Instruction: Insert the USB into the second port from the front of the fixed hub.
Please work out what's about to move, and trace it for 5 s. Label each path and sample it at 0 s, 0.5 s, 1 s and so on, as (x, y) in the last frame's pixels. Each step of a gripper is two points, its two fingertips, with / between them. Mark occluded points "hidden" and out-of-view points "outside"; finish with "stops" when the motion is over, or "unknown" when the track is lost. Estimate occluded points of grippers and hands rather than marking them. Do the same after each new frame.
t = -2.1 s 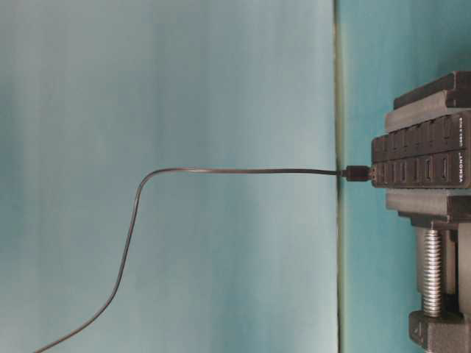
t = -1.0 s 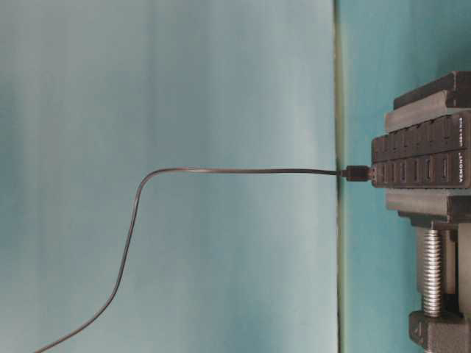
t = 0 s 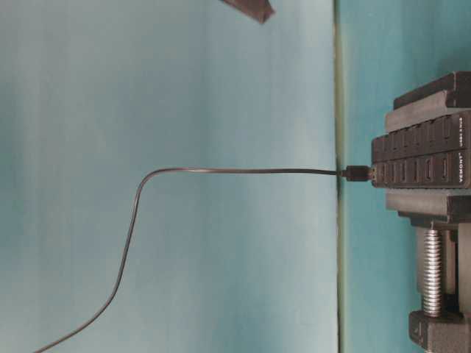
black robot gripper: (269, 17)/(266, 16) (284, 57)/(282, 56) (299, 87)/(297, 86) (314, 117)/(312, 116) (329, 147)/(327, 146) (344, 152)/(331, 150) (358, 156)/(335, 154) (366, 167)/(340, 163) (366, 178)/(345, 173) (361, 178)/(349, 175) (356, 179)/(353, 176)

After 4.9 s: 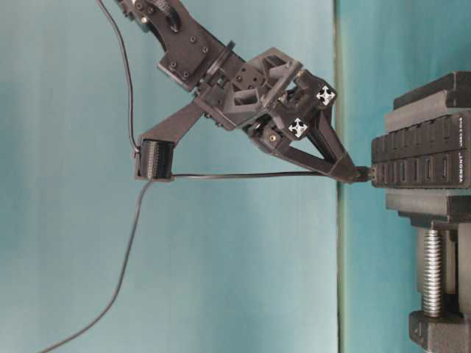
black USB plug with cable: (359, 174) (359, 174) (342, 175) (301, 178) (293, 175) (299, 177) (316, 180) (357, 178) (379, 173) (394, 168) (403, 167)
black robot gripper: (356, 179)/(352, 176) (356, 179)/(353, 176) (338, 180)/(336, 177) (295, 182)/(293, 180) (286, 179)/(284, 177) (291, 182)/(289, 179) (306, 184)/(304, 181) (347, 183)/(344, 180) (369, 179)/(365, 177) (386, 174)/(380, 172) (396, 174)/(390, 172)

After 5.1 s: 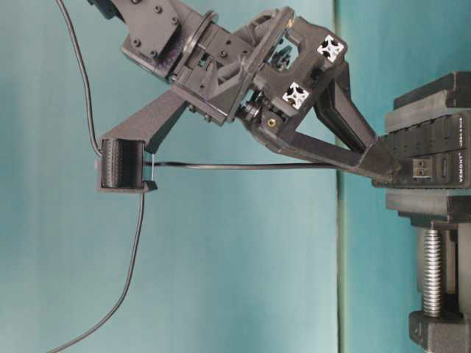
black USB plug with cable: (403, 168) (404, 171) (403, 164) (404, 162) (406, 164) (409, 170) (411, 170) stops
black robot gripper: (397, 175)/(390, 173) (397, 178)/(391, 176) (400, 168)/(392, 166) (400, 166)/(392, 164) (402, 168)/(395, 166) (406, 177)/(399, 175) (411, 177)/(403, 175) (420, 176)/(412, 174) (423, 176)/(415, 174) (437, 176)/(406, 173) (415, 160)/(384, 160)

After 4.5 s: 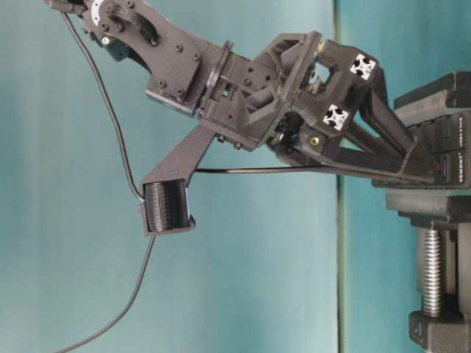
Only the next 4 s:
black robot gripper: (437, 176)/(406, 173) (415, 160)/(384, 160) (393, 144)/(362, 147) (370, 125)/(340, 131) (346, 94)/(320, 106) (327, 73)/(305, 89) stops

